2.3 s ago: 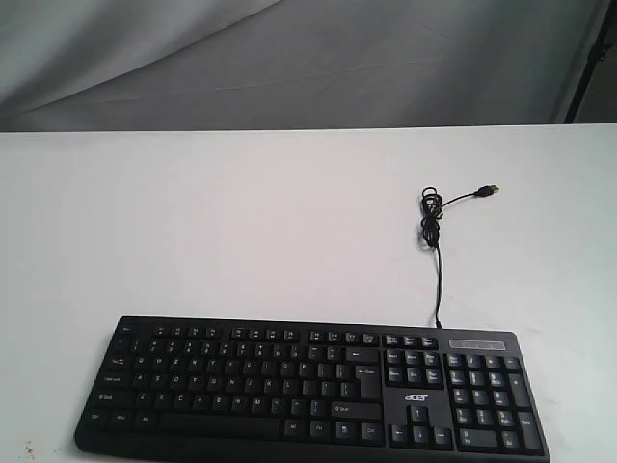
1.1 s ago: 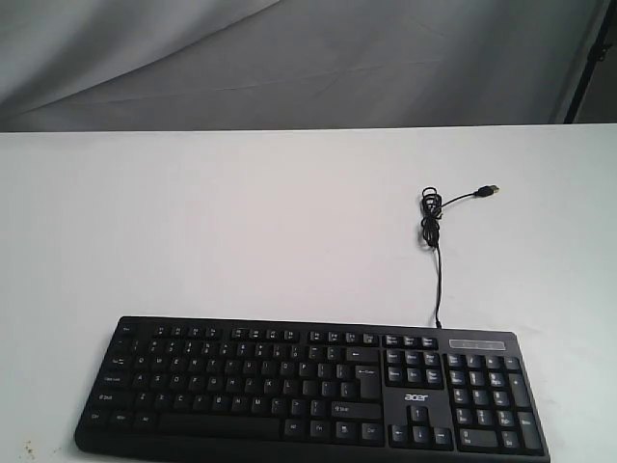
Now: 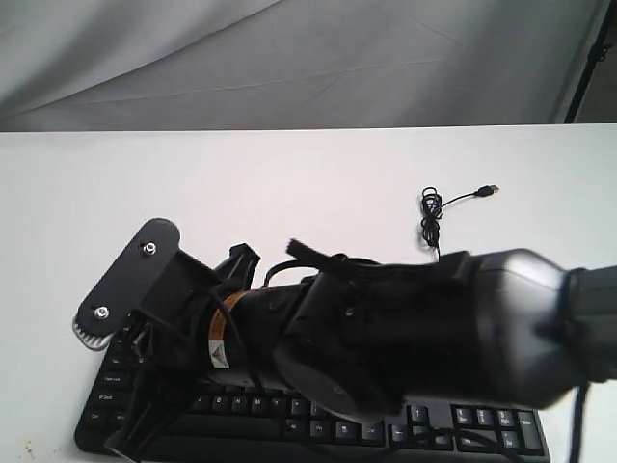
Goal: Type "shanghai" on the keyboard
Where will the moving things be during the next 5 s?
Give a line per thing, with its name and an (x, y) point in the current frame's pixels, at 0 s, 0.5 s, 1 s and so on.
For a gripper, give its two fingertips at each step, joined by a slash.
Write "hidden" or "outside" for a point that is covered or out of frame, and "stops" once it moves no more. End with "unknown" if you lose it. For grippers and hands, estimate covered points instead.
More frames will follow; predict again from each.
robot's right gripper: (141, 338)/(141, 338) (140, 358)/(140, 358) (152, 366)/(152, 366) (155, 371)/(155, 371) (153, 375)/(153, 375) (156, 364)/(156, 364) (222, 365)/(222, 365) (223, 367)/(223, 367) (225, 382)/(225, 382) (225, 382)/(225, 382) (161, 354)/(161, 354)

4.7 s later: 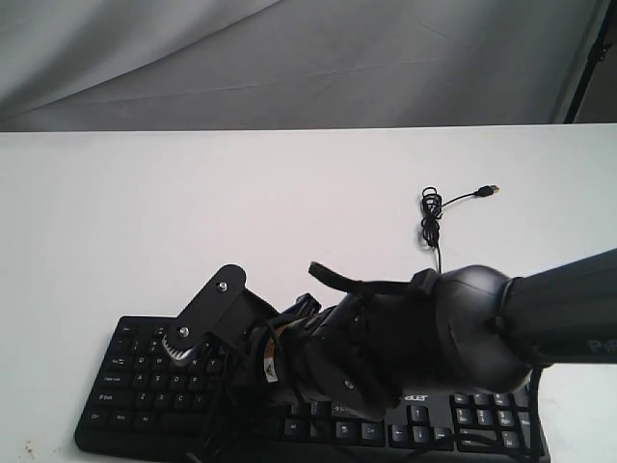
robot's right gripper: (225, 379)/(225, 379) (123, 369)/(123, 369) (123, 378)/(123, 378) (126, 378)/(126, 378) (132, 375)/(132, 375) (131, 366)/(131, 366) (236, 386)/(236, 386) (235, 391)/(235, 391) (231, 395)/(231, 395) (229, 400)/(229, 400) (198, 364)/(198, 364)

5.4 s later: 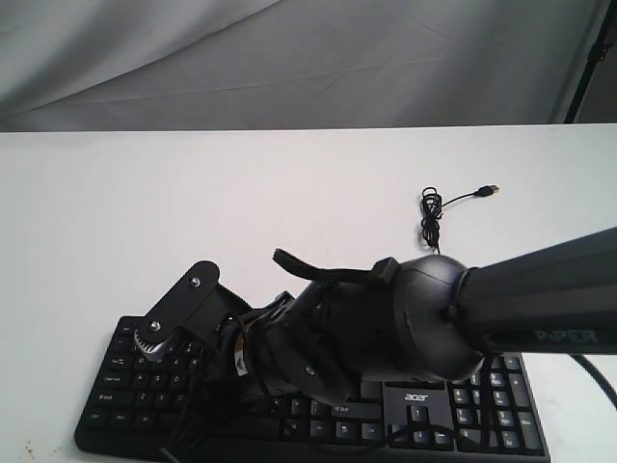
robot's right gripper: (205, 382)/(205, 382) (203, 382)/(203, 382) (205, 368)/(205, 368) (223, 378)/(223, 378) (226, 375)/(226, 375) (227, 376)/(227, 376) (226, 378)/(226, 378) (220, 364)/(220, 364) (129, 357)/(129, 357) (131, 365)/(131, 365) (131, 375)/(131, 375)

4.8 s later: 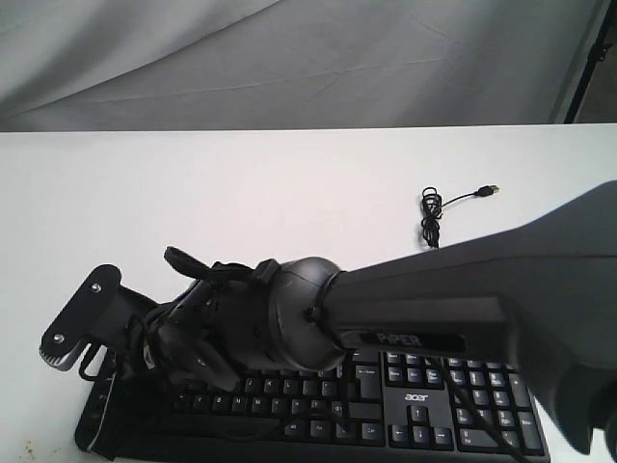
robot's right gripper: (131, 375)/(131, 375) (132, 377)/(132, 377) (130, 377)/(130, 377) (192, 358)/(192, 358) (253, 348)/(253, 348) (262, 356)/(262, 356) (262, 359)/(262, 359) (296, 357)/(296, 357) (364, 387)/(364, 387) (455, 340)/(455, 340) outside

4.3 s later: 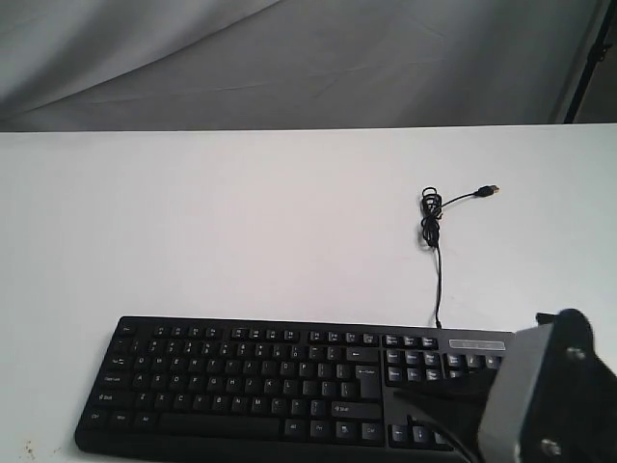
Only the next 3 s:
robot's right gripper: (402, 394)/(402, 394) (550, 290)/(550, 290) outside outside stops

